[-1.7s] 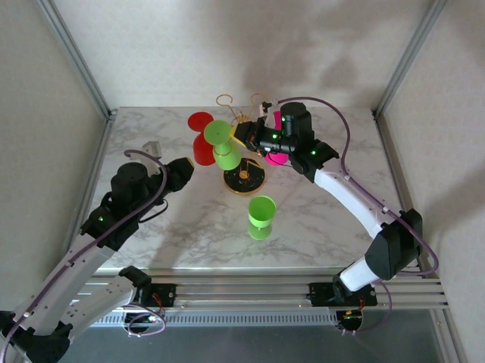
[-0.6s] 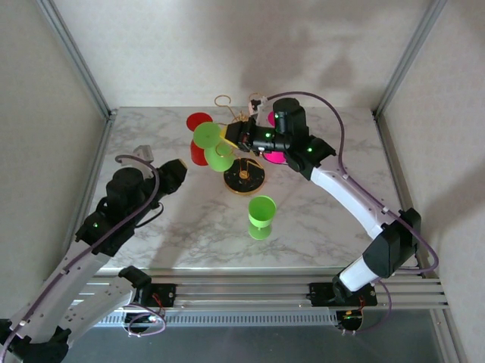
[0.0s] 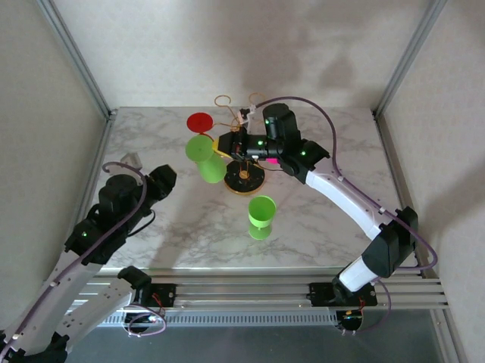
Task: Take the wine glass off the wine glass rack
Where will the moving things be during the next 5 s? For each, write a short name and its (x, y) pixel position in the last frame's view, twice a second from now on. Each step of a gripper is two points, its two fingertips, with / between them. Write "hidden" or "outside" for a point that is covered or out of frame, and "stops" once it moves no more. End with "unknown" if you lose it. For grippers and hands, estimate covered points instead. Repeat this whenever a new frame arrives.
green plastic wine glass: (206, 159) (203, 180) (201, 201) (201, 212) (204, 207) (208, 203) (210, 200) (210, 198) (210, 196) (211, 194) (209, 192)
robot's left gripper: (161, 174)/(171, 167) (150, 182)/(160, 175) (150, 194)/(161, 187) (153, 209)/(165, 201) (159, 214)/(171, 207) (168, 219)/(180, 212) (173, 223)/(186, 216) (177, 228)/(189, 220) (181, 230)/(191, 222) (184, 225)/(193, 216) (188, 223)/(195, 214)
robot's right gripper: (213, 147)/(213, 147) (210, 171)/(210, 171) (208, 201)/(208, 201) (200, 215)/(200, 215) (206, 225)/(206, 225) (205, 225)/(205, 225) (206, 223)/(206, 223) (202, 228)/(202, 228) stops

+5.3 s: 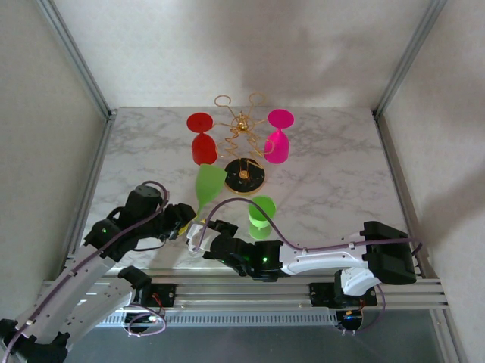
green plastic wine glass: (208, 191) (215, 194) (219, 196) (216, 198) (211, 199) (210, 199) (210, 200) (210, 201) (210, 203) (215, 206) (219, 209)
robot's left gripper: (189, 222)/(195, 215) (195, 216)/(195, 216) (195, 220)/(195, 220) (193, 215)/(193, 215) (188, 218)/(188, 218) (189, 218)/(189, 218) (189, 219)/(189, 219) (188, 219)/(188, 219) (187, 220)/(187, 220) (183, 218)/(187, 213) (170, 211)/(177, 205)
robot's right gripper: (201, 224)/(201, 224) (200, 228)/(200, 228) (198, 231)/(201, 226) (209, 219)/(215, 213) (220, 197)/(233, 187) (205, 202)/(220, 192) (203, 201)/(212, 195) (205, 200)/(212, 195) (211, 198)/(211, 198) (214, 201)/(214, 201) (215, 209)/(215, 209)

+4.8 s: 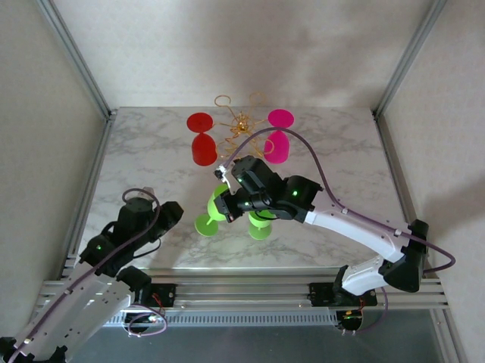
green plastic wine glass: (217, 208) (221, 210) (225, 213) (229, 215) stops
robot's left gripper: (174, 212)/(180, 207) (168, 210)/(176, 204) (170, 208)/(177, 202) (170, 206)/(178, 200) (170, 205)/(178, 199) (170, 205)/(178, 199) (171, 205)/(179, 199) (173, 188)/(181, 182) (174, 166)/(183, 160) (166, 155)/(174, 147) (172, 139)/(180, 131)
robot's right gripper: (216, 204)/(216, 204) (217, 217)/(217, 217) (220, 215)/(220, 215) (219, 214)/(219, 214) (220, 216)/(220, 216) (216, 219)/(223, 214) (215, 212)/(226, 204) (220, 176)/(234, 170) (208, 122)/(221, 121) (200, 110)/(212, 111) (201, 110)/(212, 111)

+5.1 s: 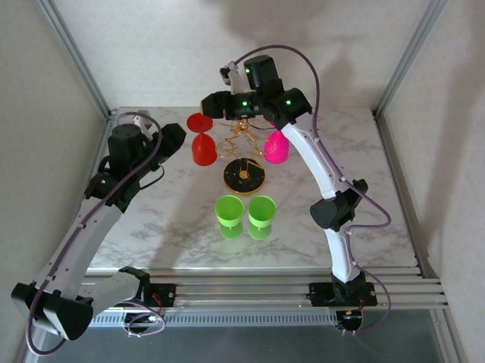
robot's left gripper: (174, 136)/(182, 129) (183, 131)/(190, 123) (182, 126)/(189, 119) (185, 127)/(191, 120) (186, 128)/(192, 122) (188, 126)/(192, 121) (190, 124)/(192, 121) (191, 121)/(191, 121) stops
robot's right gripper: (202, 110)/(212, 111) (211, 105)/(221, 105) (212, 109)/(223, 109) (214, 108)/(225, 108) (214, 108)/(225, 108) (214, 111)/(225, 111) (216, 110)/(226, 110) stops

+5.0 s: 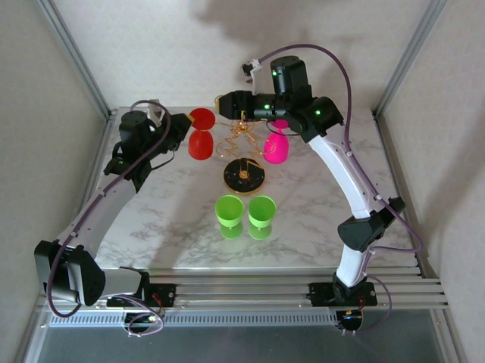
red plastic wine glass: (202, 134) (203, 131) (206, 129) (208, 128) (209, 128) (210, 128) (212, 128) (211, 124) (204, 118) (186, 120) (171, 134)
robot's left gripper: (192, 119)/(192, 119) (192, 116)/(192, 116) (197, 114)/(197, 114) (201, 112)/(201, 112) (204, 113)/(204, 113) (207, 112)/(207, 112) (209, 110)/(209, 110) (209, 108)/(209, 108) (201, 102)/(201, 102) (185, 100)/(185, 100) (169, 119)/(169, 119)
robot's right gripper: (217, 107)/(228, 108) (217, 108)/(228, 109) (217, 108)/(228, 109) (217, 108)/(228, 108) (217, 108)/(227, 109) (217, 109)/(227, 110) (217, 111)/(228, 111) (217, 109)/(228, 110) (217, 110)/(228, 111) (218, 112)/(229, 113) (221, 116)/(231, 117)

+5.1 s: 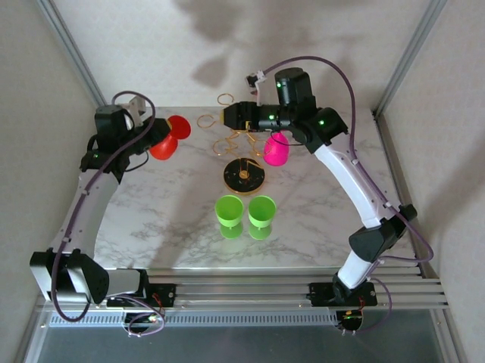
red plastic wine glass: (169, 138) (167, 160) (165, 162) (162, 164) (160, 168) (159, 174) (157, 179) (162, 184) (167, 186) (171, 187) (174, 188)
robot's left gripper: (169, 125)/(169, 125) (169, 148)/(169, 148) (172, 155)/(172, 155) (177, 167)/(177, 167) (175, 174)/(175, 174) (175, 184)/(175, 184) (173, 196)/(173, 196) (175, 207)/(175, 207) (181, 213)/(181, 213) (181, 215)/(181, 215) (183, 219)/(183, 219)
robot's right gripper: (221, 118)/(232, 119) (224, 125)/(234, 126) (227, 135)/(237, 136) (229, 139)/(239, 140) (228, 143)/(238, 144) (226, 143)/(236, 144) (228, 143)/(236, 144) (224, 148)/(233, 148) (207, 152)/(217, 148) (193, 156)/(203, 151) (176, 161)/(186, 154)

